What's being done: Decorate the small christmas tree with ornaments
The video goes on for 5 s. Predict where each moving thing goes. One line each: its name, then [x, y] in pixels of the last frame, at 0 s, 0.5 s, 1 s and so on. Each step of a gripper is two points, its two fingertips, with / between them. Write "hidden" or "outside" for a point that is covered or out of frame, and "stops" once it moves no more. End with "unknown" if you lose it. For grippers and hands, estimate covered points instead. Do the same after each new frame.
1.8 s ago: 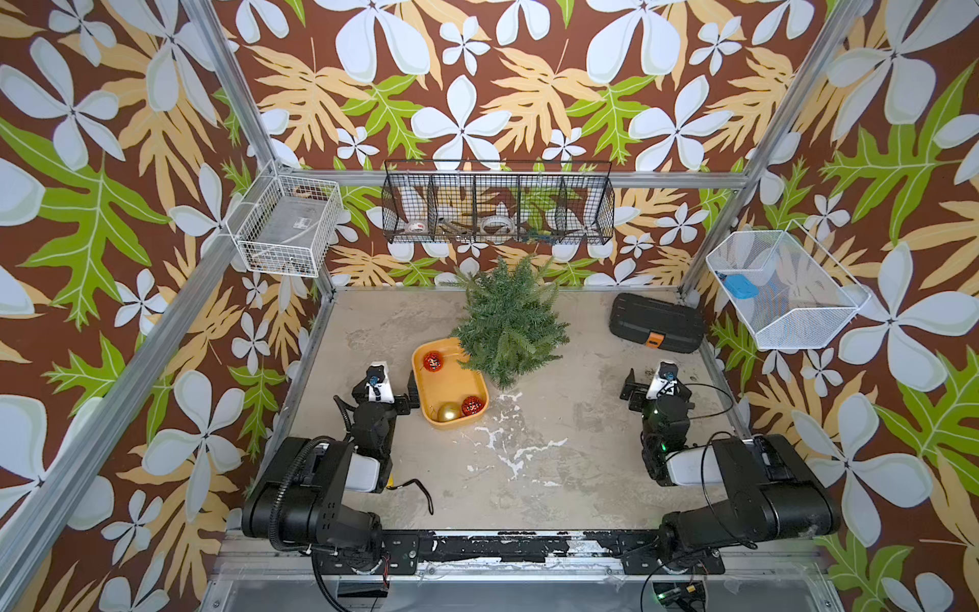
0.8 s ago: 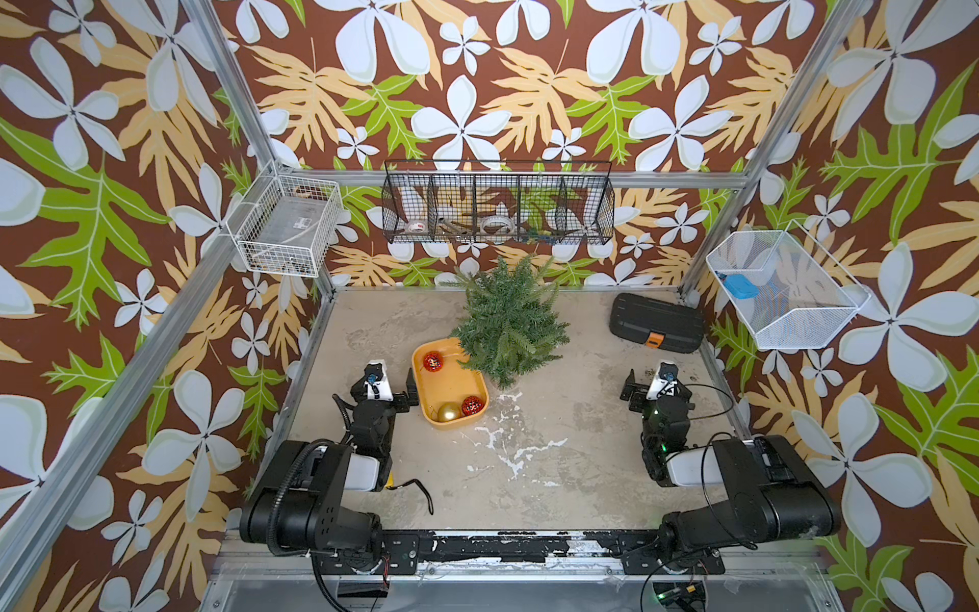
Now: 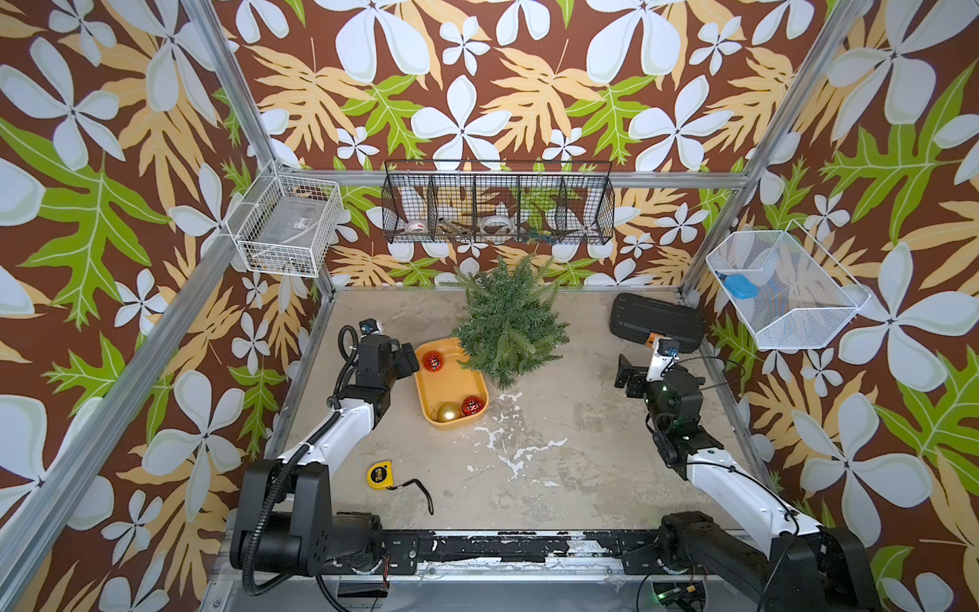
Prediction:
yellow plastic tray: [450, 381] [450, 381] [450, 381] [446, 389] [462, 420] [498, 437] [525, 441] stops
red patterned ball ornament: [433, 361] [433, 361] [433, 361] [437, 368] [463, 393] [504, 423] [532, 438] [534, 432] [531, 431] [531, 431] hidden
gold ball ornament: [448, 412] [448, 412] [448, 412] [435, 420] [449, 449] [483, 466] [508, 471] stops
red patterned ball ornament: [471, 405] [471, 405] [471, 405] [462, 417] [477, 453] [512, 474] [542, 478] [552, 476] stops
robot's left gripper: [379, 358]/[410, 348] [406, 360]/[426, 355] [406, 373]/[421, 370] [415, 377]/[416, 377] [431, 400]/[434, 400] [470, 421]/[473, 421] [497, 424]/[500, 424] [487, 426]/[501, 424] [471, 414]/[486, 411] [434, 381]/[452, 378] [432, 371]/[450, 372]
robot's right gripper: [622, 356]/[662, 359] [613, 360]/[650, 361] [611, 361]/[648, 362] [611, 361]/[648, 362] [612, 362]/[648, 363] [613, 368]/[648, 370] [612, 369]/[647, 370] [604, 367]/[636, 368] [554, 400]/[576, 391] [526, 429]/[549, 417] [521, 430]/[548, 421]

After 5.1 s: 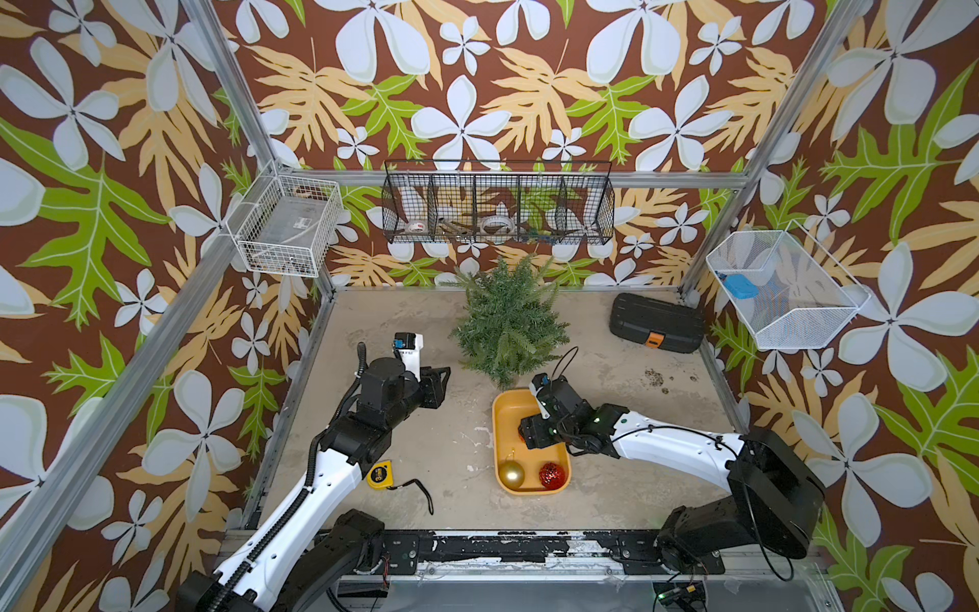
red patterned ball ornament: hidden hidden hidden hidden [545, 409] [548, 399] [557, 404] [559, 426] [557, 428] stops
robot's left gripper: [432, 370]/[450, 371] [427, 365]/[445, 366] [427, 365]/[444, 367] [426, 365]/[444, 366] [433, 367]/[450, 371] [451, 358]/[464, 372] [489, 365]/[498, 399] [520, 400]/[518, 437] [558, 426]/[564, 455] [559, 429]/[564, 448] [555, 424]/[558, 444]
robot's right gripper: [520, 430]/[547, 422] [515, 432]/[540, 424] [513, 435]/[538, 427] [516, 435]/[536, 428] [530, 419]/[548, 409] [540, 412]/[552, 387] [549, 411]/[558, 379] [553, 442]/[554, 412] [550, 445]/[550, 415] [551, 447]/[552, 416] [552, 457]/[556, 411]

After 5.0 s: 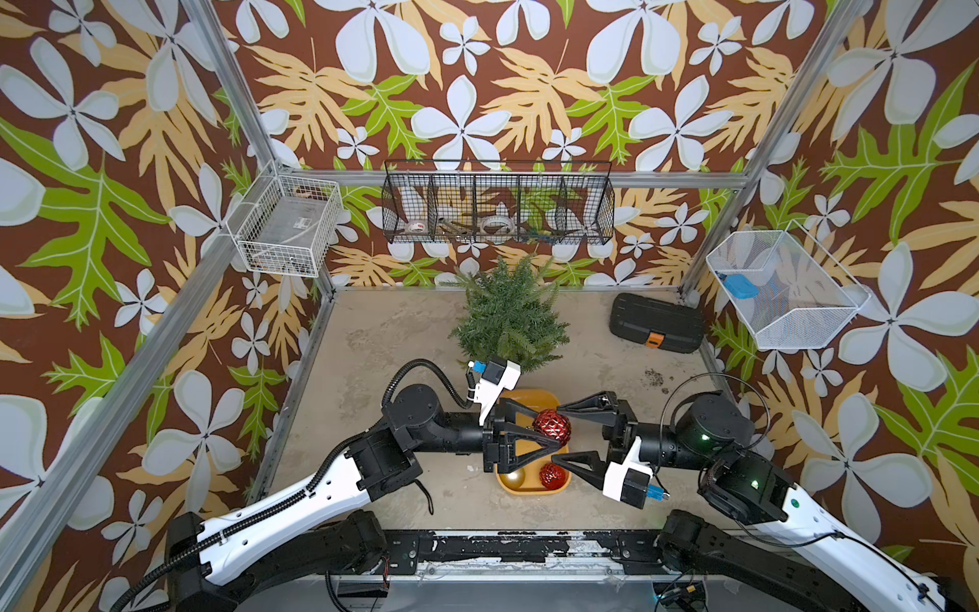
red patterned ball ornament: [551, 428] [551, 419] [548, 418] [549, 422] [552, 389] [572, 324] [568, 275] [557, 259] [547, 250] stops
robot's left gripper: [554, 424]/[558, 443] [554, 415]/[557, 434] [552, 414]/[555, 432] [552, 415]/[555, 433] [503, 366]/[528, 396] [423, 309]/[465, 321] [437, 253]/[471, 265] [478, 241]/[500, 267] [508, 249]/[518, 270] [525, 259]/[530, 271] [523, 262]/[524, 264]
robot's right gripper: [552, 458]/[556, 411] [547, 448]/[554, 404] [543, 444]/[549, 402] [542, 440]/[547, 405] [537, 409]/[546, 375] [560, 337]/[575, 310] [557, 282]/[572, 259] [547, 269]/[559, 246] [538, 260]/[547, 236] stops

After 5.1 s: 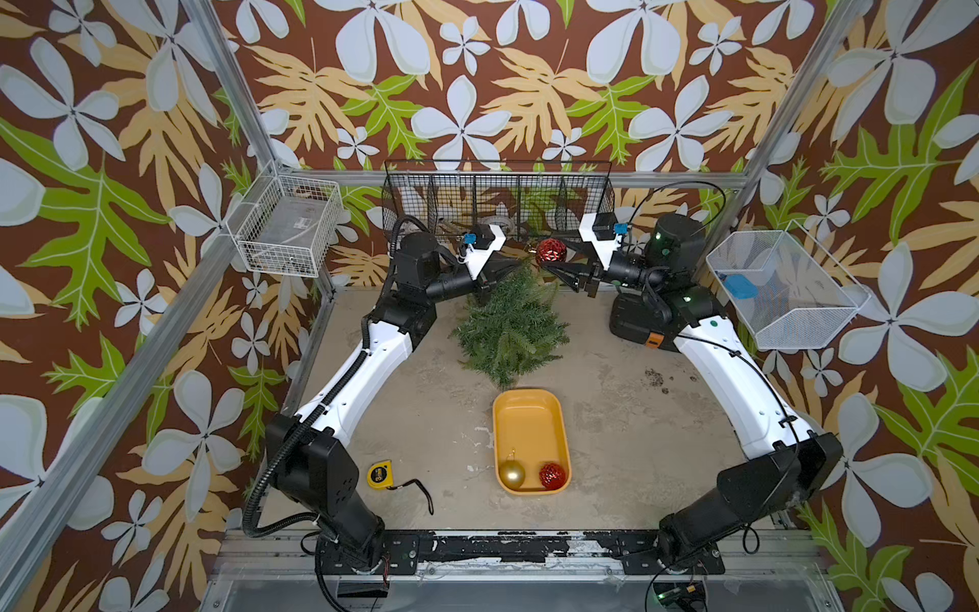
red patterned ball ornament: [551, 252] [551, 261] [551, 268] [549, 270] [549, 269] [549, 268] [549, 268] [548, 266] [548, 268] stops
robot's left gripper: [521, 261]/[521, 263] [521, 265]/[522, 266] [516, 269]/[517, 270] [517, 268]/[518, 270] [513, 270]/[514, 271] [515, 271]/[516, 272] [515, 274]/[516, 275] [513, 275]/[513, 276] stops
robot's right gripper: [542, 264]/[550, 240] [542, 272]/[551, 249] [542, 279]/[550, 257] [540, 281]/[548, 260] [543, 277]/[552, 254] [542, 278]/[551, 256] [541, 278]/[550, 257] [540, 276]/[548, 255] [540, 278]/[549, 257] stops

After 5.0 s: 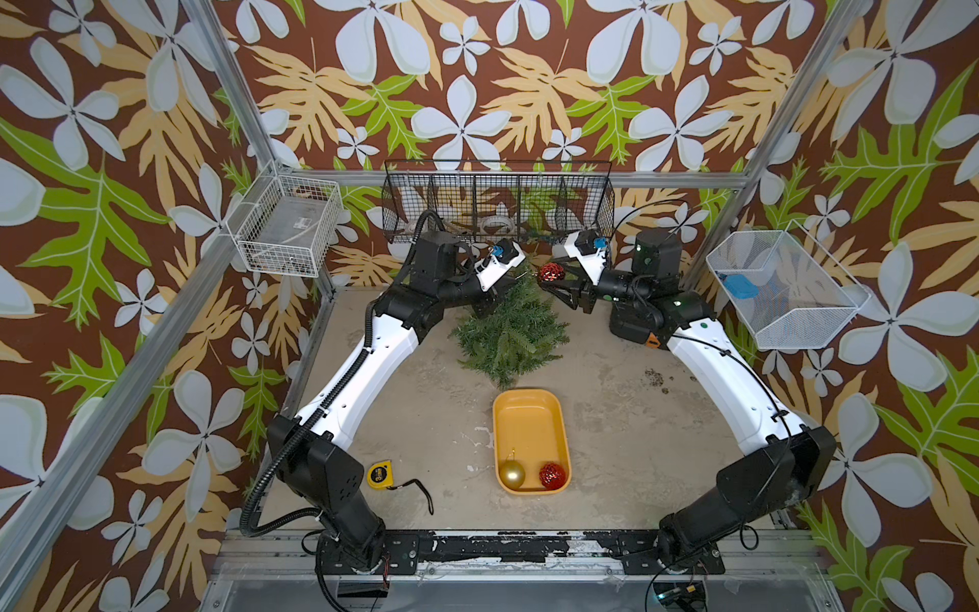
red patterned ball ornament: [551, 274] [554, 275] [552, 281] [538, 293] stops
gold ball ornament: [511, 473] [511, 473] [511, 473] [511, 473] [511, 473] [511, 473] [511, 473] [512, 472] [513, 472] [514, 471] [521, 456]
robot's left gripper: [517, 281]/[517, 283] [502, 263]/[512, 279] [494, 253]/[507, 270] [494, 252]/[508, 270] [472, 282]/[488, 298] [447, 366]/[468, 379] [429, 375]/[452, 386] stops
robot's right gripper: [541, 284]/[551, 264] [544, 285]/[554, 266] [543, 290]/[555, 269] [547, 290]/[564, 264] [564, 312]/[582, 297] [539, 412]/[554, 398] [521, 476]/[537, 458] [513, 479]/[527, 463] [507, 481]/[523, 465] [506, 475]/[520, 460] [513, 461]/[527, 446]

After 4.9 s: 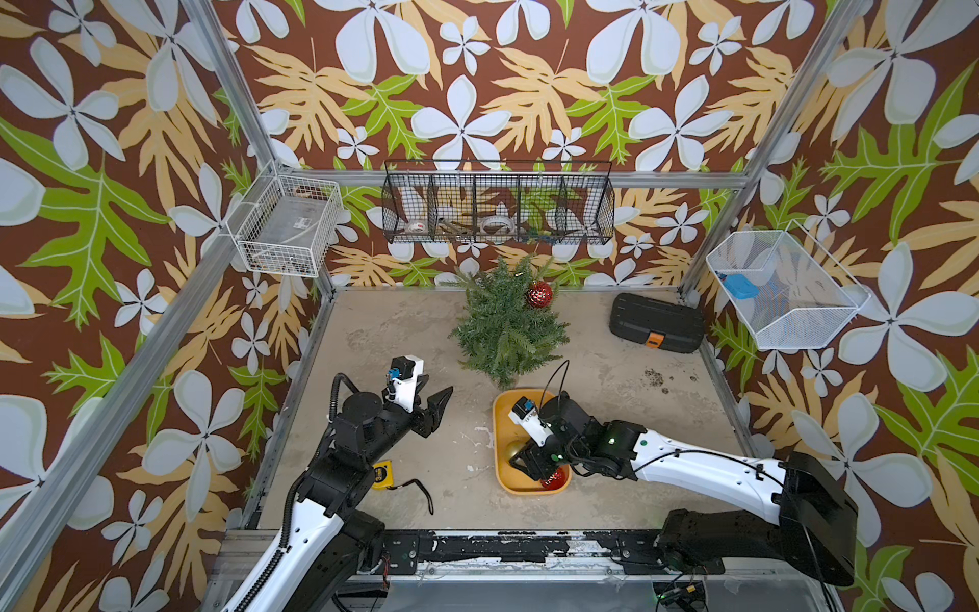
gold ball ornament: [520, 461] [531, 427] [532, 421] [535, 418] [538, 419] [537, 419] [536, 419] [530, 415] [518, 405] [508, 401] [508, 401]
robot's left gripper: [429, 378]/[452, 389] [456, 391]/[471, 411] [489, 417]/[496, 455] [506, 414]/[516, 462] [524, 396]/[536, 445] [535, 399]/[544, 443] [535, 402]/[543, 439] [529, 398]/[539, 432] [512, 390]/[524, 420] stops
robot's right gripper: [512, 463]/[526, 448] [527, 435]/[539, 424] [535, 425]/[537, 417] [540, 421]/[538, 415] [545, 423]/[540, 417] [543, 422]/[538, 416] [544, 421]/[538, 415] [544, 411]/[546, 399] [513, 417]/[532, 402] [500, 411]/[520, 400] [500, 412]/[517, 402]

